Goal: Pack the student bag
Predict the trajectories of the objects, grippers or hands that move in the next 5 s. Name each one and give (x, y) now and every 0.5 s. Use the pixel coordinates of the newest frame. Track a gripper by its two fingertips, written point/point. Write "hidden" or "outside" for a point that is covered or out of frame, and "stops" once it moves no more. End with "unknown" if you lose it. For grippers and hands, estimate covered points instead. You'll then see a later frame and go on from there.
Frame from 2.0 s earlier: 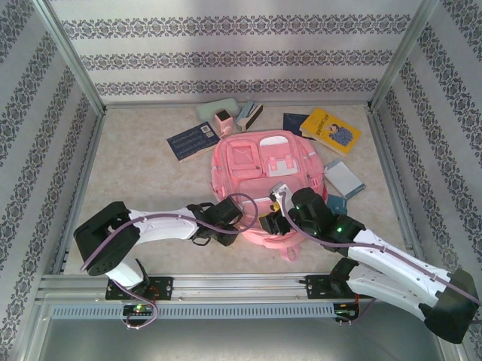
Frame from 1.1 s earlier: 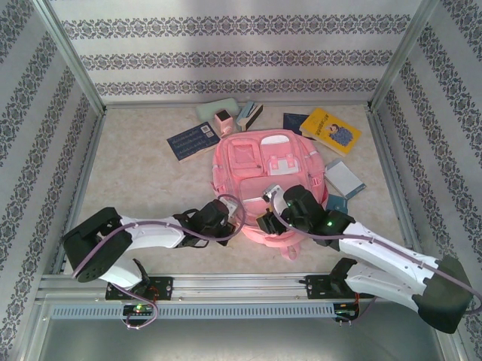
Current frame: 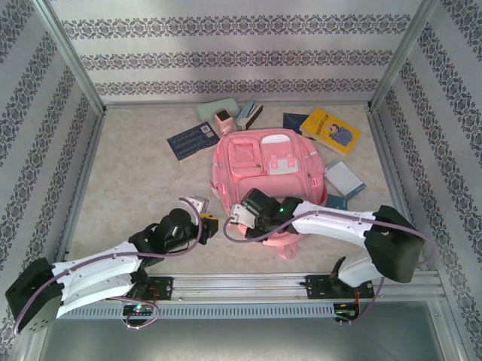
pink backpack: (269, 185) (270, 182) (271, 190) (272, 191) (272, 191) (273, 190) (273, 190) (273, 192) (266, 197) (247, 205) (240, 208)
robot's left gripper: (212, 217)/(218, 220) (201, 217)/(217, 223) (218, 212)/(230, 219) (234, 216)/(239, 220) (238, 217)/(242, 220) (241, 219)/(242, 220) (228, 210)/(229, 211) (218, 205)/(218, 205) (215, 199)/(216, 199) (192, 202)/(192, 202) (182, 215)/(186, 214)
robot's right gripper: (250, 233)/(253, 221) (253, 217)/(253, 216) (258, 220)/(259, 219) (262, 222)/(262, 222) (262, 221)/(263, 220) (262, 220)/(262, 220) (263, 218)/(264, 217) (262, 222)/(263, 222) (261, 234)/(264, 223) (267, 203)/(282, 187) (283, 180)/(302, 177)

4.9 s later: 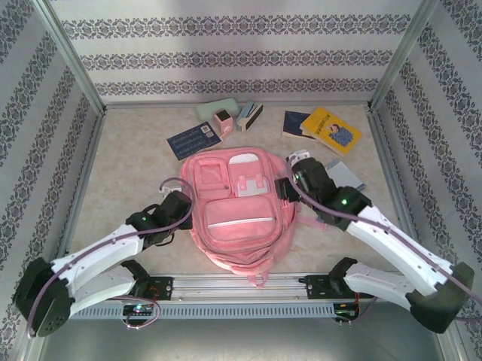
robot's left gripper: (184, 213)/(184, 213) (171, 196)/(193, 194) (176, 182)/(199, 184) (175, 193)/(197, 196) (176, 194)/(197, 196) (177, 194)/(197, 195) (190, 148)/(207, 141) (207, 137)/(222, 127) (209, 121)/(225, 110) (207, 127)/(223, 114) (208, 131)/(223, 116)
robot's right gripper: (281, 181)/(299, 177) (286, 176)/(308, 175) (242, 139)/(265, 133) (218, 122)/(238, 115) (219, 126)/(235, 122) (216, 121)/(231, 118) (220, 100)/(234, 100) (227, 99)/(237, 105) (226, 100)/(233, 107) (225, 103)/(228, 109) (223, 105)/(223, 107)

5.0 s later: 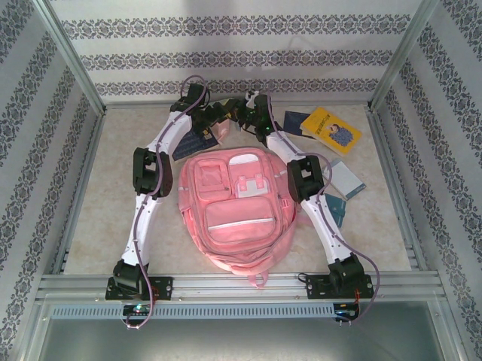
pink pencil sharpener: (220, 129) (218, 132) (217, 134) (212, 137) (193, 147) (178, 155) (182, 153) (183, 153) (182, 154) (177, 150) (166, 148)
navy book with white text: (192, 142) (190, 143) (187, 143) (182, 144) (168, 144) (156, 144) stops
robot's left gripper: (208, 131)/(223, 116) (207, 134)/(223, 121) (204, 135)/(221, 122) (200, 137)/(217, 126) (183, 147)/(200, 139) (167, 157)/(189, 152) (167, 151)/(191, 145) (170, 153)/(194, 148) (175, 158)/(192, 155) (170, 146)/(189, 142) (158, 150)/(179, 144)
robot's right gripper: (223, 105)/(223, 107) (226, 111)/(227, 115) (231, 96)/(235, 105) (234, 105)/(239, 114) (233, 107)/(239, 115) (228, 111)/(235, 121) (227, 110)/(235, 120) (228, 114)/(236, 125) (228, 115)/(236, 124) (228, 112)/(241, 114) (235, 192)/(240, 175)

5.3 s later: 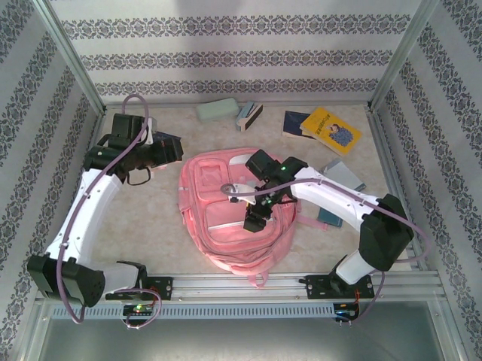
pink backpack: (239, 208) (239, 208) (239, 208) (238, 201) (236, 187) (234, 178) (232, 176) (229, 173) (227, 174) (228, 177) (237, 181)
pink pencil sharpener: (163, 156) (165, 158) (165, 158) (166, 158) (170, 166) (178, 184) hidden hidden hidden hidden hidden
robot's left gripper: (158, 156)/(179, 150) (162, 156)/(182, 151) (162, 156)/(182, 151) (162, 156)/(182, 151) (163, 156)/(183, 150) (170, 183)/(186, 173) (198, 179)/(209, 165) (227, 172)/(236, 159) (234, 175)/(248, 160) (226, 178)/(245, 168) (184, 163)/(209, 161)
robot's right gripper: (246, 227)/(249, 210) (244, 230)/(247, 214) (242, 227)/(242, 227) (239, 219)/(239, 218) (234, 172)/(234, 171) (229, 143)/(229, 143) (219, 131)/(219, 132) (212, 132)/(212, 132) (213, 131)/(213, 132) (221, 134)/(221, 135) (225, 154)/(226, 154)

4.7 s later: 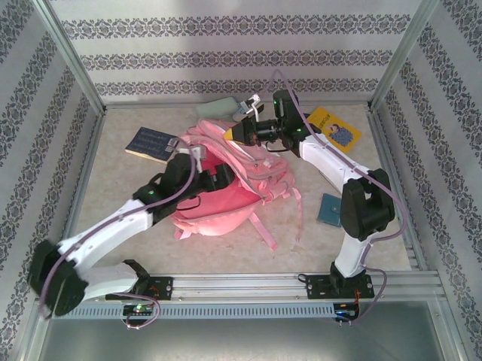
pink backpack: (230, 178) (242, 183) (244, 184) (246, 185) (247, 186) stops
pale green pencil case: (218, 109) (218, 109) (218, 109) (218, 109) (218, 109) (224, 110) (228, 111) (229, 111) (230, 111) (228, 111) (216, 114)
robot's left gripper: (212, 175)/(233, 171) (185, 138)/(214, 135) (196, 111)/(221, 107) (188, 107)/(208, 100) (193, 107)/(208, 97) (206, 114)/(221, 106) (212, 124)/(226, 119) (210, 124)/(231, 121) (213, 119)/(234, 117) (216, 120)/(231, 120) (205, 125)/(220, 124)
robot's right gripper: (225, 138)/(225, 138) (226, 171)/(226, 171) (232, 192)/(232, 192) (225, 192)/(226, 192) (222, 197)/(222, 197) (223, 195)/(224, 195) (225, 194)/(225, 194) stops

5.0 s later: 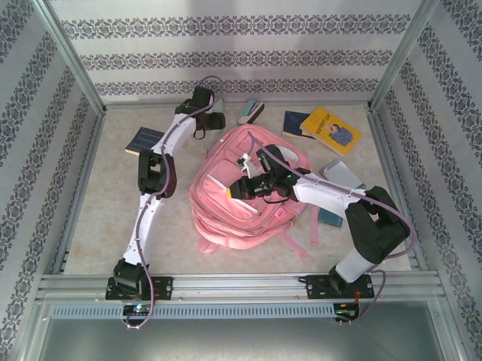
pink backpack: (249, 188) (247, 189) (247, 190) (247, 192) (246, 193) (245, 195) (243, 185) (239, 179) (234, 177) (230, 177) (238, 185)
pale green pencil case: (216, 114) (206, 133) (205, 134) (205, 135) (195, 114) (174, 148) (187, 166) hidden hidden hidden hidden
robot's left gripper: (205, 125)/(219, 124) (190, 146)/(212, 144) (193, 139)/(215, 137) (196, 144)/(211, 144) (185, 127)/(201, 126) (169, 164)/(185, 161) (183, 192)/(196, 187) (213, 183)/(224, 178) (233, 182)/(247, 172) (230, 180)/(247, 170) (197, 183)/(221, 178)
robot's right gripper: (228, 194)/(228, 194) (230, 193)/(230, 193) (229, 194)/(230, 194) (232, 195)/(232, 195) (232, 185)/(233, 185) (237, 163)/(237, 163) (235, 146)/(235, 146) (231, 140)/(231, 140) (228, 132)/(228, 133) (229, 132)/(229, 132) (239, 146)/(239, 146)

